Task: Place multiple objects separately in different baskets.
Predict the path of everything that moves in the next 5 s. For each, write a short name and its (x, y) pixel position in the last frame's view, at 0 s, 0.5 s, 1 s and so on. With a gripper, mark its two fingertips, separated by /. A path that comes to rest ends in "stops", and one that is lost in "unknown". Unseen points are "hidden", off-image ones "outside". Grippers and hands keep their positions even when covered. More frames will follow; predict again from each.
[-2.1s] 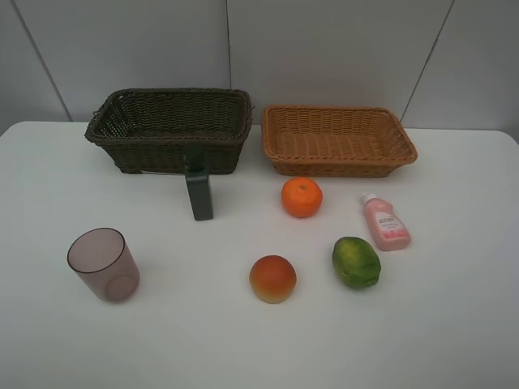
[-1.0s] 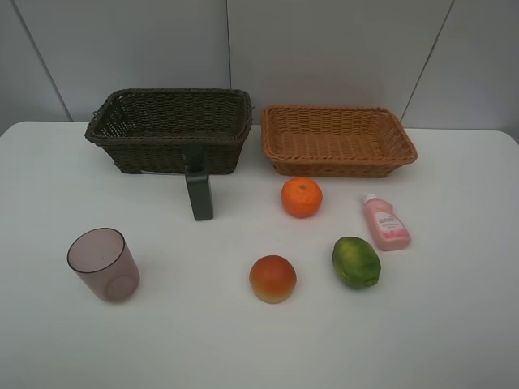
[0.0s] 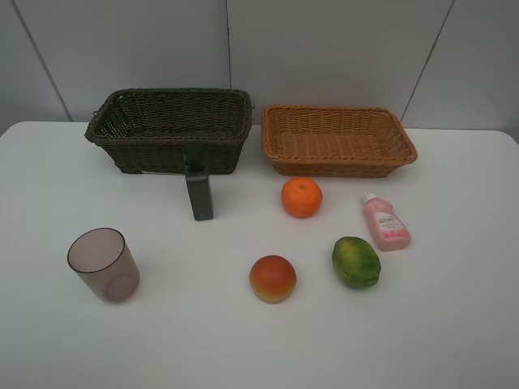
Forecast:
orange: (302, 197) (302, 197) (302, 197) (302, 197) (302, 197) (302, 197) (302, 197) (302, 197) (301, 196) (306, 186) (316, 170)
black robot gripper: outside (397, 99)/(465, 103) (322, 152)/(384, 151) (296, 169)/(355, 168) (281, 181)/(340, 178) (273, 188)/(331, 187) (271, 193)/(328, 194) (270, 202)/(325, 203) (275, 207)/(322, 207) (283, 198)/(326, 196) (291, 182)/(338, 179)

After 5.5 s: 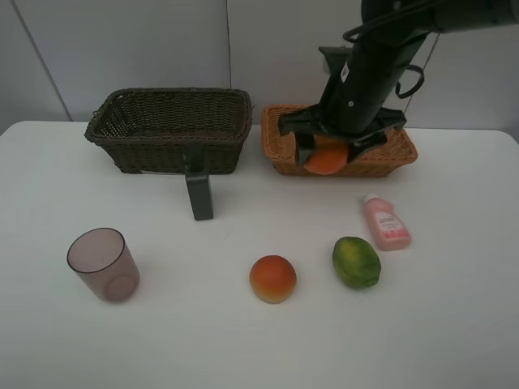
orange: (326, 155) (342, 112) (344, 115) (343, 130) (342, 141) stops
black robot gripper: (299, 166)/(349, 163) (317, 122)/(362, 123) (321, 120)/(368, 121) (322, 129)/(371, 128) (324, 144)/(375, 141) (330, 189)/(384, 183) (338, 261)/(398, 250) (325, 260)/(387, 256) (329, 269)/(385, 262) (332, 274)/(382, 265) (332, 273)/(381, 265)

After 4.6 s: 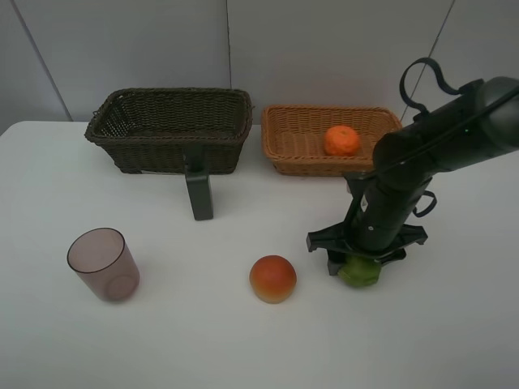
green lime: (356, 262) (356, 261) (352, 190) (327, 163) (303, 136) (293, 128) (293, 131) (293, 133) (293, 133) hidden hidden
black robot gripper: (332, 275)/(381, 266) (332, 273)/(381, 265) (324, 203)/(376, 193) (303, 174)/(349, 165) (282, 145)/(322, 137) (274, 136)/(314, 125) (275, 141)/(319, 123) (280, 181)/(315, 159) (288, 250)/(293, 219) (291, 284)/(277, 244) (291, 297)/(272, 258)

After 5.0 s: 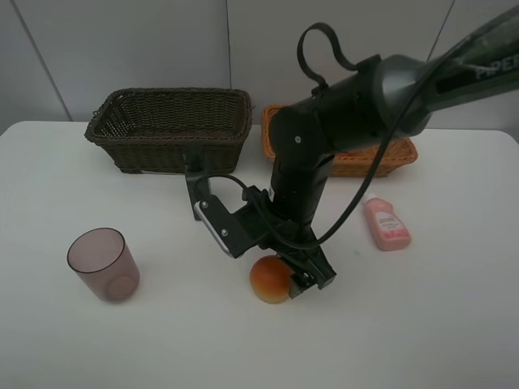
red-yellow peach: (272, 279) (272, 279) (272, 279) (272, 279) (264, 231) (313, 169) (372, 139) (382, 136) (385, 140) (387, 146) (387, 147)
black robot gripper: (291, 297)/(272, 258) (293, 305)/(266, 263) (289, 302)/(265, 265) (284, 300)/(265, 267) (265, 254)/(266, 225) (297, 182)/(331, 164) (354, 148)/(392, 138) (365, 139)/(403, 134) (359, 141)/(404, 135) (350, 139)/(401, 129) (352, 175)/(405, 164)

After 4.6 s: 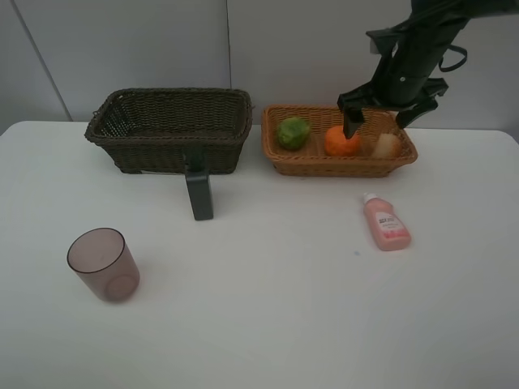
pink bottle with white cap: (386, 223) (386, 223) (386, 223) (386, 223) (385, 223) (384, 224) (384, 218) (351, 185) (255, 103) (201, 64) (194, 82)
black robot gripper: (348, 138)/(401, 127) (353, 184)/(407, 174) (358, 222)/(412, 213) (358, 234)/(411, 225) (360, 237)/(406, 229) (366, 236)/(402, 228) (365, 231)/(402, 221) (332, 199)/(369, 184) (238, 116)/(275, 103) (189, 81)/(221, 71) (187, 102)/(213, 92)

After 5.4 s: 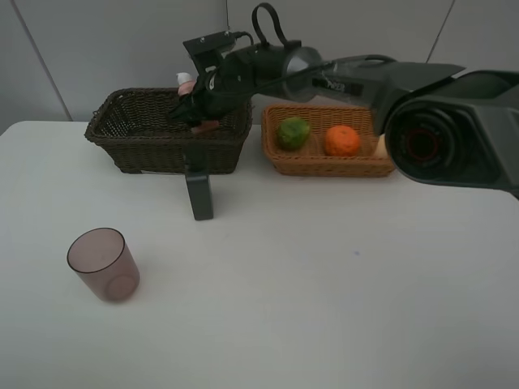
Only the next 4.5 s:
pink bottle with white cap: (198, 105) (189, 113) (167, 130) stops
black robot gripper: (191, 126)/(214, 116) (191, 117)/(222, 106) (190, 96)/(234, 83) (329, 111)/(379, 109) outside outside outside outside outside outside

